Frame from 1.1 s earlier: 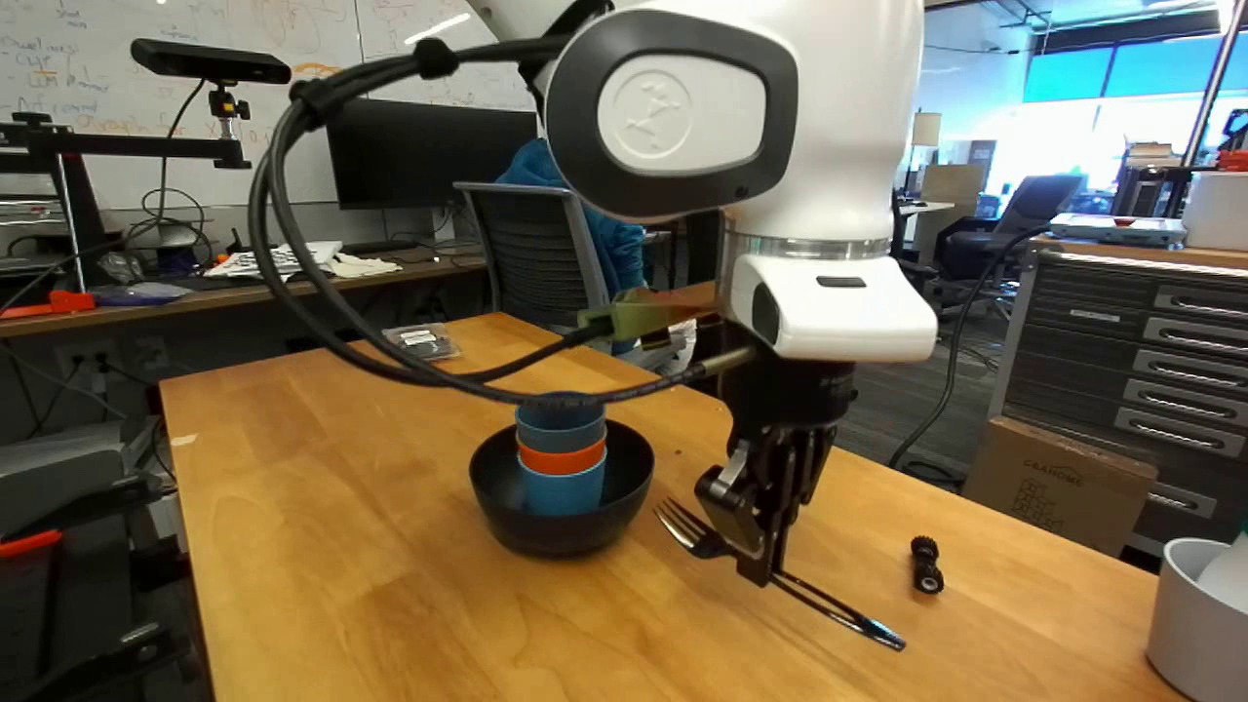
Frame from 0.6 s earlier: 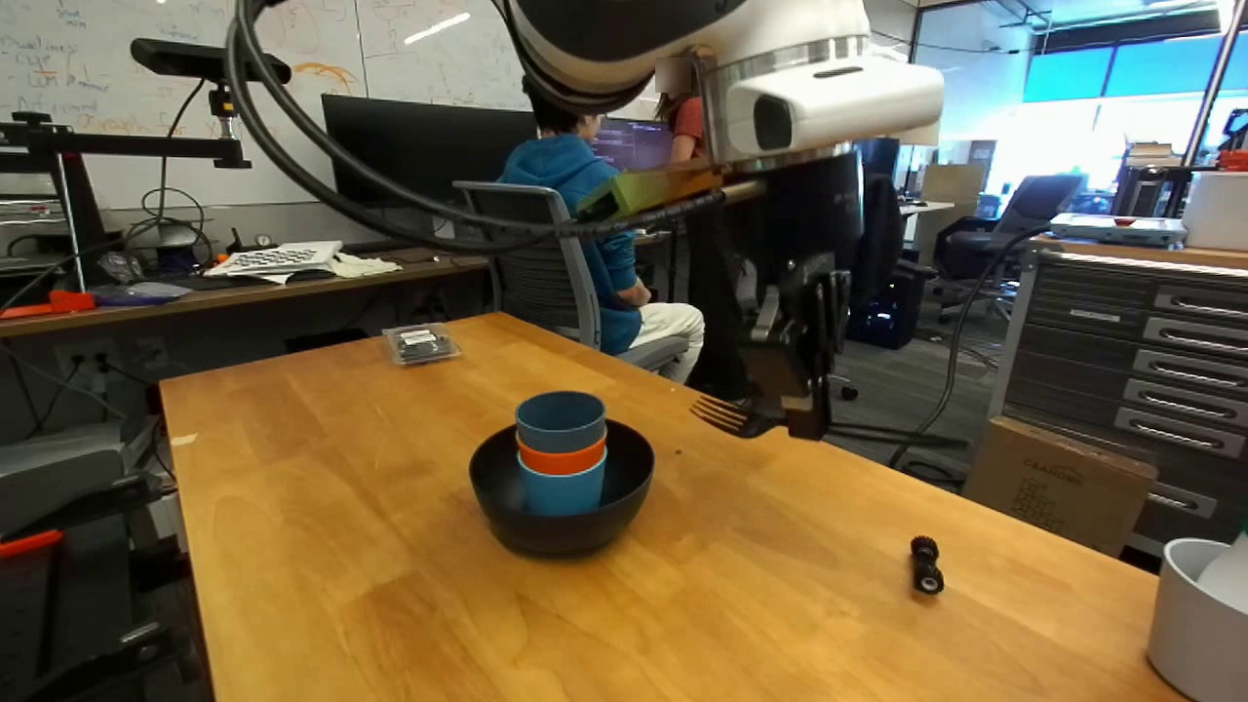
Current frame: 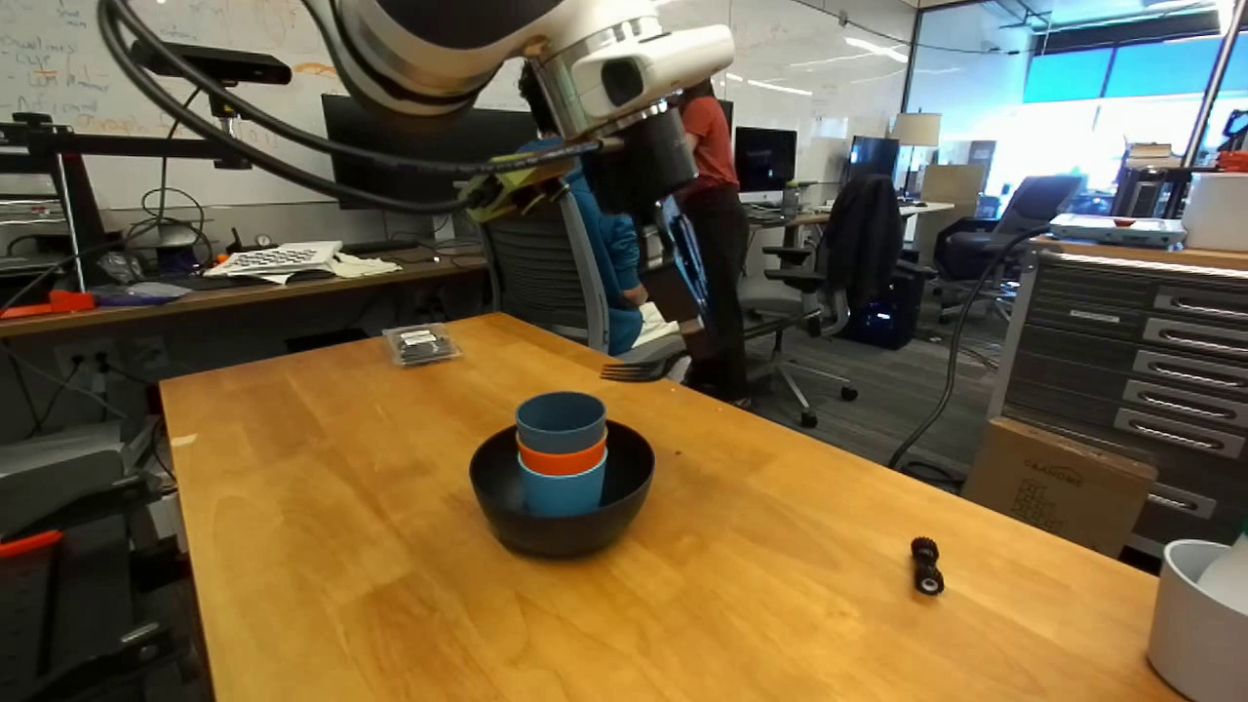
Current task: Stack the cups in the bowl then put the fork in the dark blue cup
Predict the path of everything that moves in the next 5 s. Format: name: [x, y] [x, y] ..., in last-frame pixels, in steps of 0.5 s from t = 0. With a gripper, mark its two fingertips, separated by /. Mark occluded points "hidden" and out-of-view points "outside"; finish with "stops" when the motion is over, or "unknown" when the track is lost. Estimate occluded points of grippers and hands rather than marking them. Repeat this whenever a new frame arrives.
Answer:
black fork: [694, 353] [660, 354] [593, 365] [622, 320] [627, 307] [595, 342] [597, 336] [608, 319] [607, 362] [598, 397] [593, 413]
gripper: [705, 355]/[706, 349] [664, 359]/[661, 354] [603, 367]/[599, 361] [620, 320]/[616, 313] [635, 311]/[629, 305] [598, 348]/[592, 341] [595, 321]/[590, 315] [611, 313]/[604, 308] [609, 370]/[604, 364] [608, 405]/[595, 386] [608, 408]/[577, 366]

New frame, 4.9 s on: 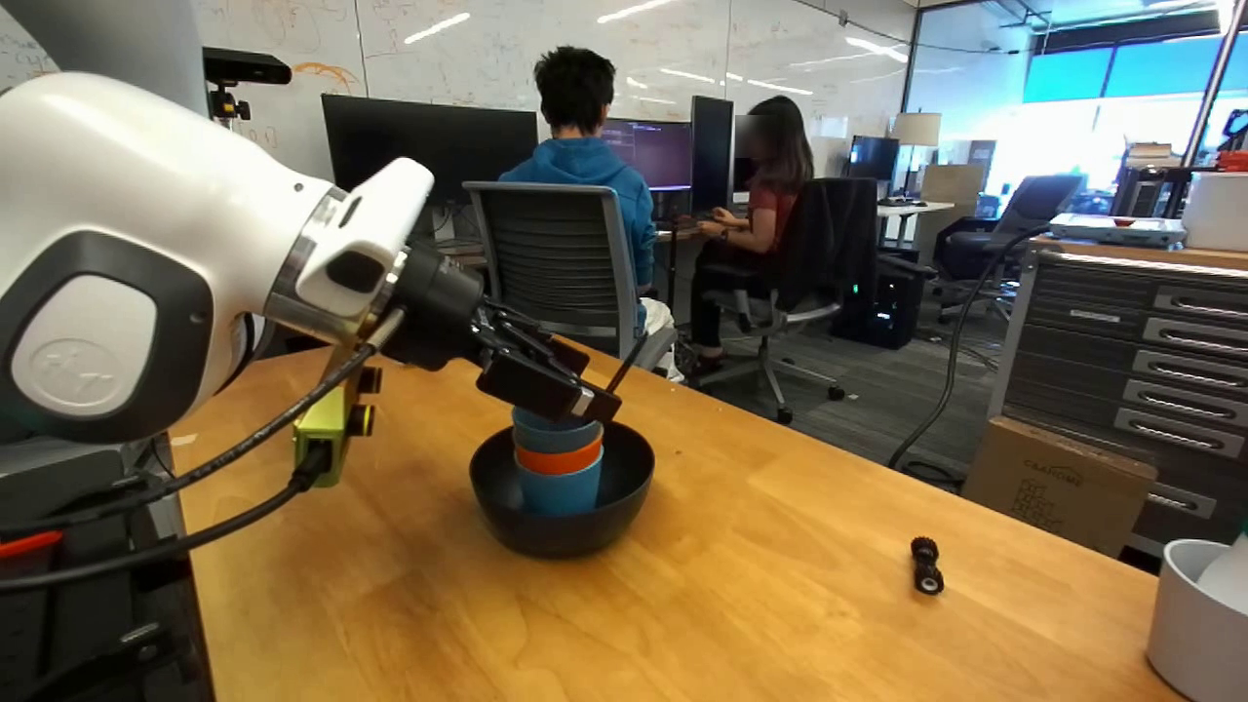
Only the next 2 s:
gripper: [610, 407]/[581, 368] [605, 403]/[574, 360] [605, 383]/[576, 340] [577, 395]/[558, 349] [504, 420]/[499, 371]

